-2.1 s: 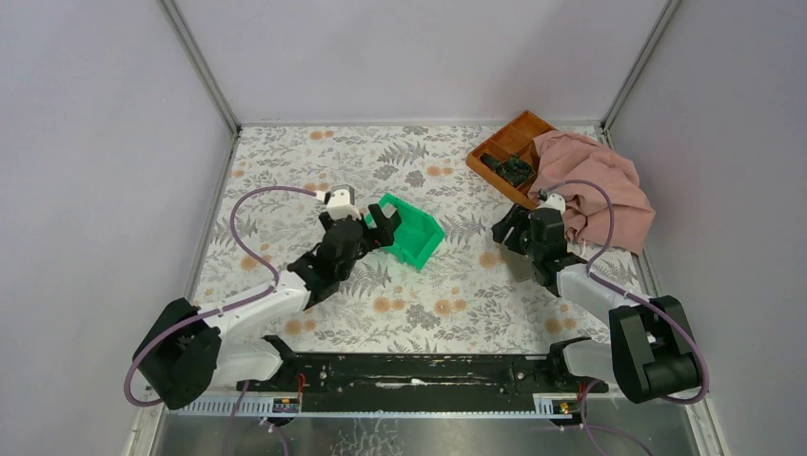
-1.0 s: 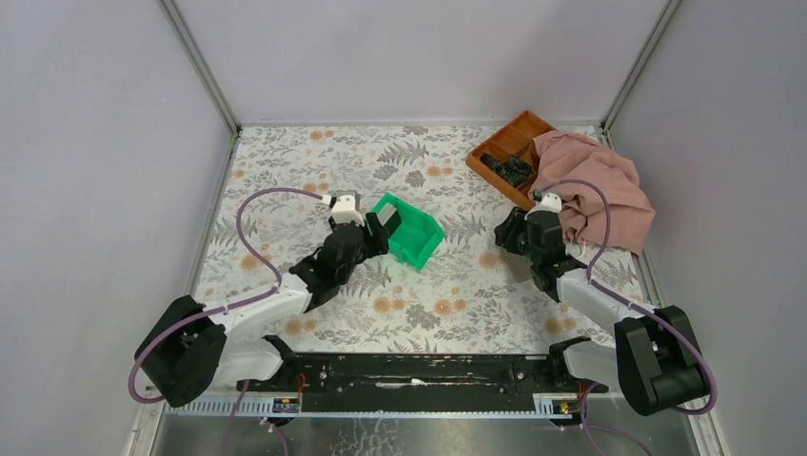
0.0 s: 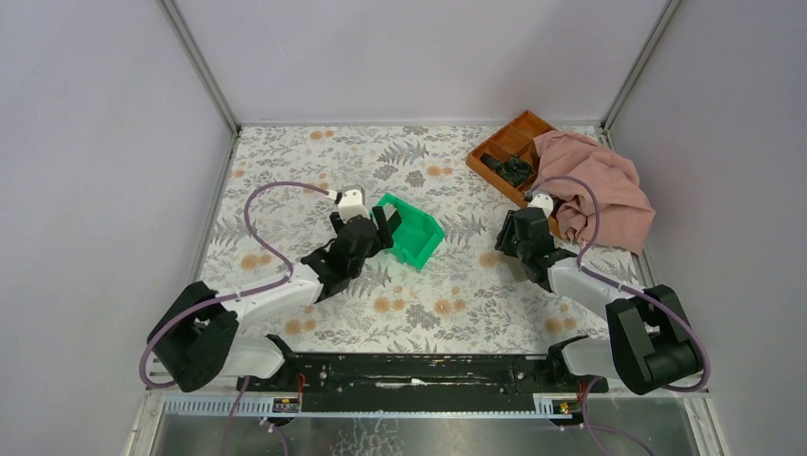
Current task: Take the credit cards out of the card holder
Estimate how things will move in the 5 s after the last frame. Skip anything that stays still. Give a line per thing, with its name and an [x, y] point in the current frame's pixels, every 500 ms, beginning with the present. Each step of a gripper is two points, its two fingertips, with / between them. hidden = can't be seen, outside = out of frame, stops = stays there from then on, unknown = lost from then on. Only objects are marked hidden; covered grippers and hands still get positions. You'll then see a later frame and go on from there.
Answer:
green plastic bin: [407, 231] [407, 231] [407, 231] [405, 231] [400, 230] [396, 229] [395, 229] [392, 228] [386, 225] [380, 222] [380, 221]
robot's left gripper: [362, 228]/[389, 225] [346, 215]/[372, 210] [352, 216]/[376, 212] [351, 215]/[375, 211] [347, 215]/[371, 211] [340, 214]/[365, 208] [350, 209]/[374, 205] [359, 217]/[391, 213] [348, 224]/[382, 219] stops
robot's right gripper: [499, 234]/[511, 237] [496, 234]/[509, 236] [495, 233]/[508, 236] [495, 234]/[508, 236] [495, 234]/[508, 236] [494, 233]/[507, 236] [497, 233]/[497, 233] [452, 245]/[452, 245] [425, 255]/[425, 255] [406, 250]/[406, 250] [428, 241]/[428, 241]

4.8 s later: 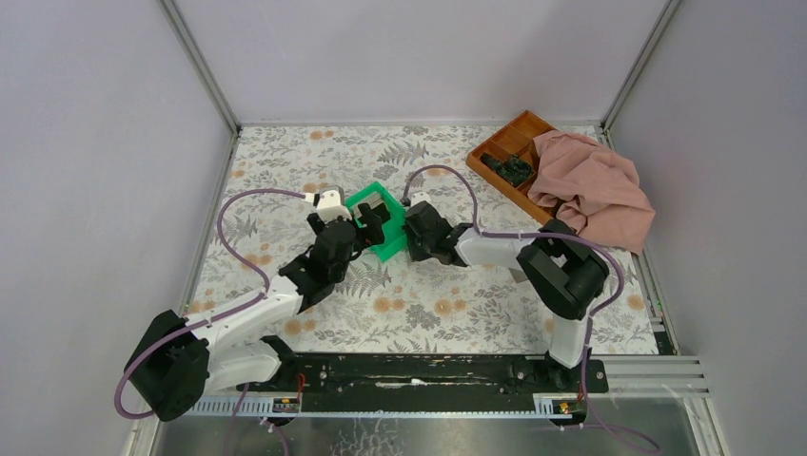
grey folding card holder: [518, 262] [518, 262] [518, 262] [516, 261] [489, 259] [476, 257] [474, 257] [473, 258] [468, 261] [464, 267] [460, 273]
robot's left gripper: [346, 224]/[381, 219] [356, 226]/[390, 223] [373, 230]/[405, 232] [375, 231]/[407, 233] [383, 234]/[414, 237] [405, 247]/[429, 252] [446, 264]/[446, 264] [452, 264]/[452, 264] stops
robot's right gripper: [412, 247]/[412, 247] [472, 220]/[507, 223] [515, 224]/[544, 235] [517, 242]/[541, 256] [488, 247]/[510, 258] [474, 252]/[498, 262] [483, 242]/[504, 247] [470, 248]/[494, 250] [478, 249]/[481, 249] [476, 252]/[476, 252] [464, 258]/[464, 258]

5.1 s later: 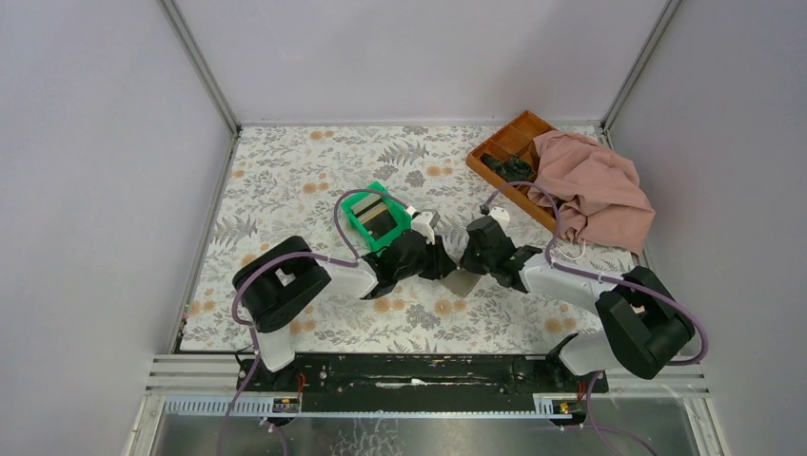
grey folding card holder: [459, 275] [461, 280] [461, 279] [459, 278] [453, 276] [441, 275] [449, 272] [454, 271] [449, 271] [451, 267] [457, 263]
robot's left gripper: [449, 264]/[455, 265] [448, 264]/[453, 265] [448, 265]/[448, 265] [447, 265]/[447, 265] [448, 265]/[448, 265] [447, 263]/[447, 263] [430, 258]/[452, 260] [425, 251]/[449, 254] stops
robot's right gripper: [463, 258]/[463, 258] [458, 258]/[474, 260] [453, 263]/[472, 262] [461, 264]/[467, 263] [463, 265]/[463, 265] [456, 271]/[456, 271] [449, 259]/[449, 259] [449, 249]/[449, 249] [451, 256]/[451, 256] [463, 251]/[463, 251] [475, 248]/[475, 248]

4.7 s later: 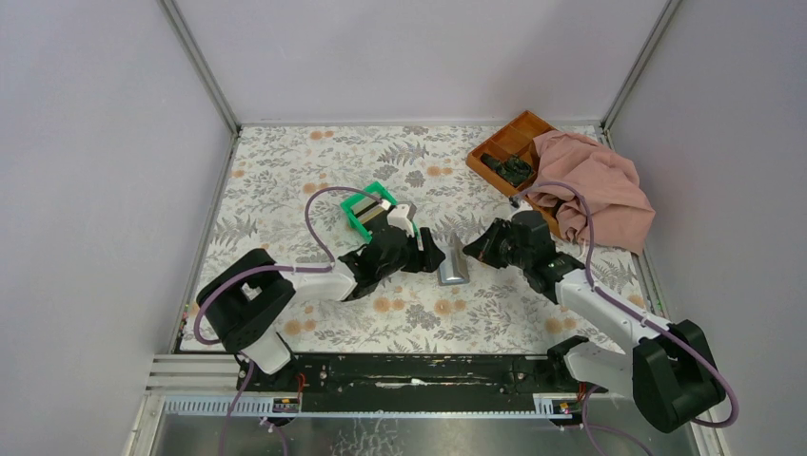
grey folding card holder: [454, 265] [460, 262] [464, 262] [465, 262] [465, 262] [465, 262] [469, 263] [472, 263] [474, 263] stops
robot's left gripper: [422, 253]/[445, 256] [428, 258]/[450, 261] [454, 254]/[476, 259] [460, 255]/[480, 260] [460, 255]/[481, 260] [460, 255]/[481, 260] [446, 255]/[467, 261] [443, 259]/[461, 262] [450, 263]/[466, 265] [457, 264]/[472, 267] [458, 267]/[473, 269]
robot's right gripper: [466, 248]/[466, 248] [487, 250]/[487, 250] [495, 258]/[495, 258] [495, 251]/[510, 258] [499, 250]/[499, 250] [487, 248]/[487, 248] [488, 260]/[488, 260] stops

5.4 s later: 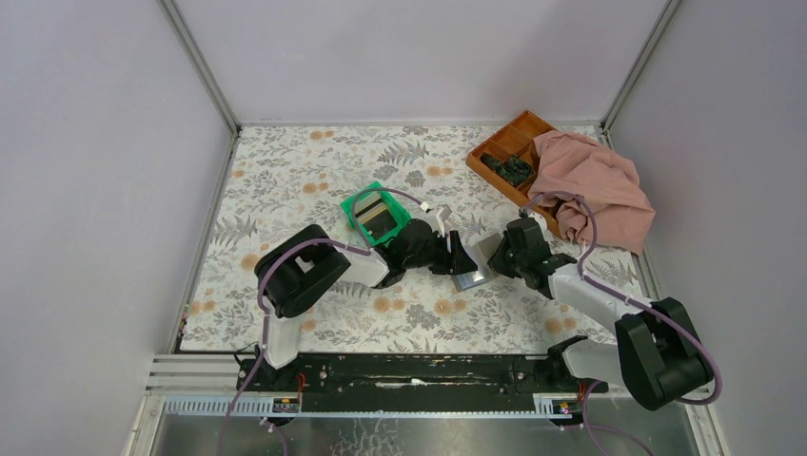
grey folding card holder: [479, 263] [482, 263] [472, 265] [463, 266] [460, 266] [459, 266] [458, 266] [454, 265] stops
robot's left gripper: [463, 265]/[477, 266] [462, 264]/[476, 265] [459, 261]/[474, 261] [462, 264]/[477, 264] [474, 275]/[490, 277] [478, 278]/[494, 281] [480, 282]/[488, 284] [476, 280]/[484, 282] [471, 276]/[480, 278] [469, 275]/[478, 278] [437, 242]/[450, 243]
robot's right gripper: [490, 260]/[492, 260] [502, 244]/[516, 249] [505, 260]/[505, 260] [494, 265]/[494, 265] [491, 268]/[491, 268] [495, 258]/[495, 258] [482, 258]/[482, 258] [477, 261]/[477, 261] [471, 243]/[471, 243] [465, 260]/[465, 260] [469, 260]/[469, 260]

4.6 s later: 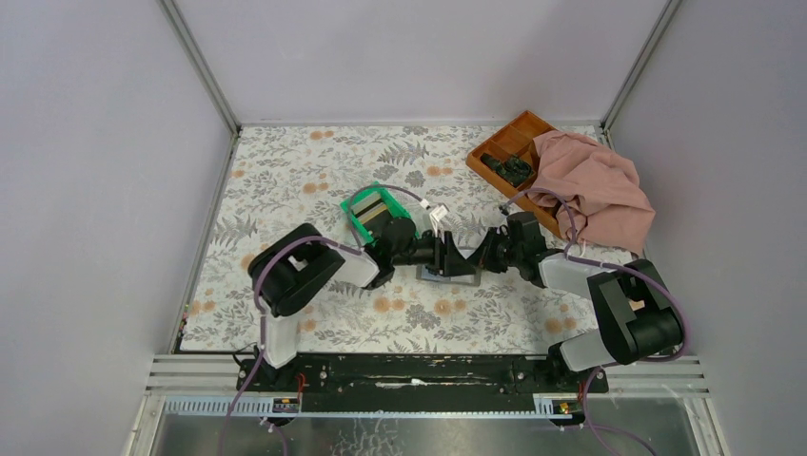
grey folding card holder: [449, 266] [449, 266] [451, 267] [459, 269] [460, 270] stops
robot's left gripper: [466, 266]/[475, 269] [433, 243]/[448, 245] [430, 249]/[446, 251] [436, 256]/[450, 257] [436, 256]/[452, 257] [438, 260]/[454, 261] [439, 261]/[455, 262] [448, 262]/[463, 261] [452, 264]/[465, 262] [463, 264]/[475, 262] [470, 255]/[482, 253]
robot's right gripper: [467, 260]/[467, 260] [469, 260]/[469, 260] [469, 260]/[469, 260] [470, 260]/[470, 260] [470, 260]/[470, 260] [470, 261]/[470, 261] [470, 261]/[470, 261] [471, 261]/[471, 261] [472, 260]/[472, 260] [469, 260]/[469, 260] [490, 246]/[490, 246]

